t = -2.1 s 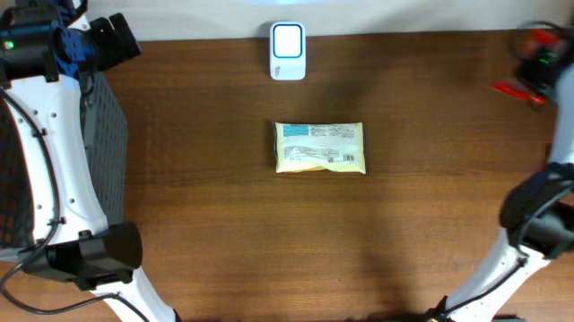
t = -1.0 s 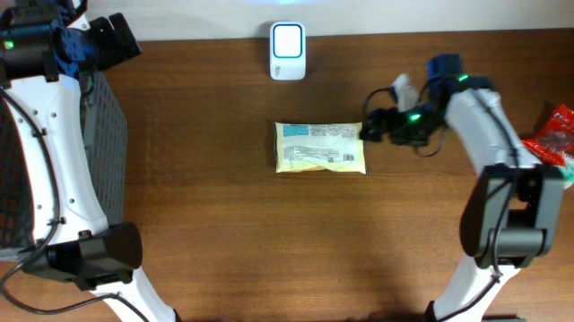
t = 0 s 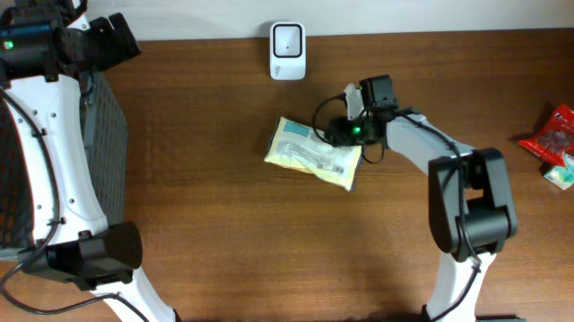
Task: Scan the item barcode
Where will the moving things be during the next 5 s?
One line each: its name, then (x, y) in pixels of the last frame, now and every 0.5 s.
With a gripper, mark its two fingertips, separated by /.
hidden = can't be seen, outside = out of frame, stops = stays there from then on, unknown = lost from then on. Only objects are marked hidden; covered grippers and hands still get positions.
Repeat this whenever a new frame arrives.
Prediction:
yellow snack bag: (314, 154) (312, 159) (305, 158) (328, 151) (369, 138) (380, 135) (353, 149) (346, 153) (336, 147) (292, 130) (293, 151)
right gripper: (327, 141)/(330, 125) (337, 143)/(337, 122) (323, 157)/(330, 141) (338, 145)/(342, 128) (363, 135)/(363, 115) (368, 155)/(373, 133) (317, 162)/(332, 146) (305, 153)/(326, 149) (307, 158)/(319, 145) (289, 129)/(293, 116) (299, 144)/(305, 133)

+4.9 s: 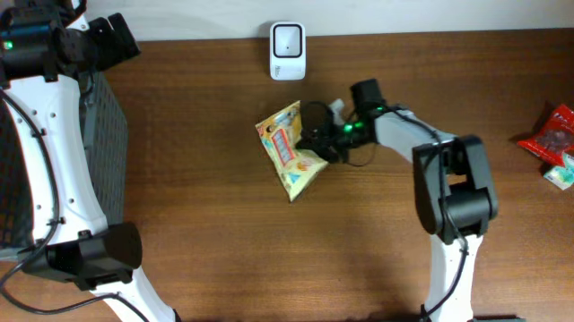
yellow snack bag: (291, 150) (298, 154) (299, 150) (285, 48) (380, 36) (512, 78) (530, 112) (527, 116) stops
right gripper: (299, 146)/(305, 136) (301, 137)/(303, 120) (302, 147)/(300, 130) (289, 64)/(286, 47) (383, 43)/(385, 27) (512, 79)/(518, 67) (549, 93)/(556, 80) (465, 177)/(463, 153) (424, 190)/(437, 165) (390, 196)/(433, 179) (386, 201)/(437, 185)

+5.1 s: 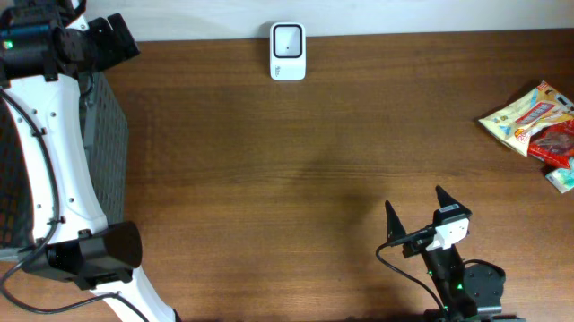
left gripper: (119, 14)/(138, 52) (119, 14)/(138, 52) (119, 14)/(138, 52) (125, 35)/(152, 65) (135, 69)/(175, 87) (144, 103)/(198, 108) (143, 138)/(202, 138) (135, 175)/(192, 172) (129, 204)/(185, 199) stops
right gripper: (387, 201)/(438, 186) (396, 197)/(448, 187) (404, 193)/(456, 189) (408, 191)/(460, 190) stops

